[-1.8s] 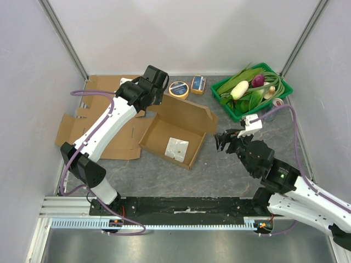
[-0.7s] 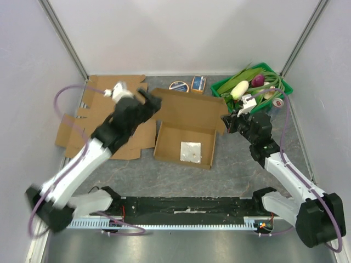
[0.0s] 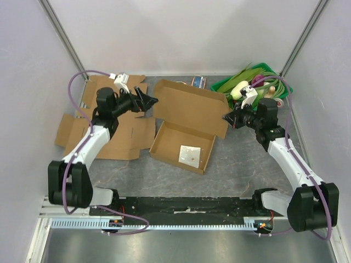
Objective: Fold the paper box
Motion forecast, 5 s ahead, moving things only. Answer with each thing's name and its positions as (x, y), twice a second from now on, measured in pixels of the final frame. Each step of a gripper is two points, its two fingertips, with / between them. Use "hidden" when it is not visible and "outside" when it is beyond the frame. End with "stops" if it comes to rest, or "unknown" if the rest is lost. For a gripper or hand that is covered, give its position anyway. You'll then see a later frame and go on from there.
brown cardboard box: (189, 125) (190, 125) (190, 124) (195, 121) (196, 130) (196, 142) (196, 148) (198, 155) (196, 159) (192, 166) (189, 173)
robot's left gripper: (147, 99)/(157, 100) (152, 98)/(161, 100) (161, 100)/(161, 100) (168, 101)/(168, 101) (169, 113)/(169, 113) (168, 126)/(168, 126) (169, 137)/(169, 137) (171, 142)/(171, 142) (172, 142)/(172, 142) (161, 157)/(170, 156) (142, 164)/(146, 164)
robot's right gripper: (223, 116)/(223, 116) (224, 116)/(224, 116) (224, 115)/(224, 115) (228, 106)/(228, 106) (226, 118)/(226, 118) (226, 129)/(226, 129) (221, 139)/(226, 139) (219, 160)/(231, 158) (203, 133)/(214, 129) (174, 151)/(182, 151) (174, 160)/(182, 159)

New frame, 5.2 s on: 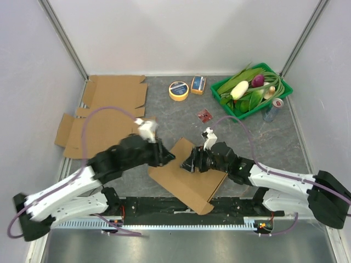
brown cardboard box: (188, 175) (188, 175) (187, 172) (191, 165) (196, 158) (199, 154) (200, 154) (201, 153) (198, 151) (188, 143) (188, 151)
robot's left gripper: (170, 155)/(174, 156) (177, 163)/(179, 164) (159, 142)/(169, 143) (159, 152)/(168, 151) (164, 154)/(172, 153) (165, 157)/(174, 154) (170, 156)/(178, 151) (180, 154)/(184, 150) (175, 156)/(177, 149) (165, 153)/(167, 142) (164, 159)/(167, 147)
robot's right gripper: (180, 165)/(190, 163) (213, 171)/(229, 171) (217, 171)/(225, 174) (218, 135)/(228, 138) (224, 145)/(228, 146) (228, 145)/(229, 146) (230, 146)/(230, 146) (232, 145)/(232, 145) (201, 134)/(216, 124) (178, 173)/(183, 152) (177, 167)/(181, 147)

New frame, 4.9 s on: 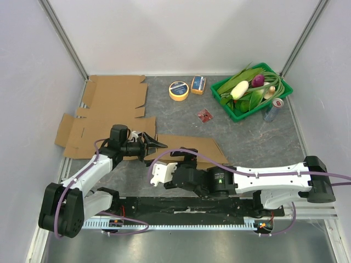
brown cardboard box: (188, 151) (188, 151) (188, 151) (191, 147) (197, 141) (199, 138) stops
robot's left gripper: (164, 159)/(167, 147) (164, 159)/(166, 147) (164, 158)/(166, 146) (163, 160)/(165, 145) (141, 141)/(147, 139) (156, 124)/(162, 129) (160, 117)/(166, 122) (169, 119)/(169, 119) (167, 119)/(171, 121) (166, 120)/(167, 121) (169, 119)/(169, 119)
robot's right gripper: (177, 167)/(181, 147) (178, 165)/(182, 146) (179, 160)/(182, 147) (183, 161)/(186, 149) (194, 147)/(198, 136) (189, 140)/(193, 129) (188, 139)/(192, 128) (188, 137)/(192, 127) stops

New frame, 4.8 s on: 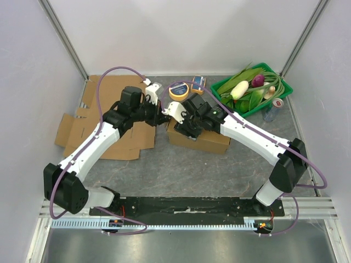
robot's right gripper: (188, 136)/(192, 125) (188, 135)/(193, 125) (188, 136)/(192, 125) (188, 136)/(192, 125) (187, 135)/(192, 125) (187, 135)/(192, 125) (183, 135)/(193, 121) (223, 129)/(243, 125) (235, 145)/(242, 144) (234, 136)/(234, 136) (229, 131)/(229, 131)

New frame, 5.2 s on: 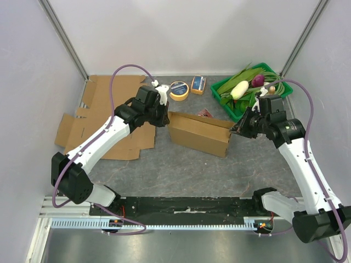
robot's left gripper: (169, 122)/(169, 122) (171, 123)/(171, 123) (171, 123)/(171, 123) (171, 123)/(171, 123) (168, 126)/(171, 127) (157, 109)/(167, 108) (167, 113)/(172, 111) (171, 118)/(172, 117) (174, 122)/(174, 122) stops
robot's right gripper: (230, 130)/(230, 130) (234, 135)/(234, 135) (232, 134)/(232, 134) (234, 135)/(234, 135) (233, 136)/(233, 136) (232, 133)/(232, 133) (232, 134)/(232, 134) (232, 134)/(232, 134) (225, 132)/(239, 134) (234, 136)/(241, 139) (232, 134)/(234, 136)

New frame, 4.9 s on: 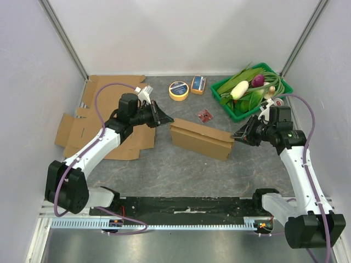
brown cardboard box: (202, 139) (202, 137) (202, 137) (202, 137) (201, 140) (200, 142) (212, 155) (220, 166) (229, 166) (257, 164) (266, 161)
robot's left gripper: (173, 121)/(173, 121) (172, 122)/(173, 122) (173, 122)/(175, 122) (170, 123)/(174, 123) (163, 129)/(170, 127) (167, 133)/(169, 132) (181, 149)/(186, 151) (169, 158)/(180, 161) (193, 159)/(200, 159) (235, 166)/(242, 165) (213, 149)/(223, 150)
robot's right gripper: (231, 136)/(234, 138) (228, 129)/(235, 132) (232, 135)/(236, 137) (233, 133)/(234, 134) (231, 134)/(234, 135) (231, 134)/(233, 136) (247, 129)/(260, 135) (240, 146)/(257, 151) (240, 156)/(255, 165) (282, 140)/(294, 153) (274, 112)/(294, 120)

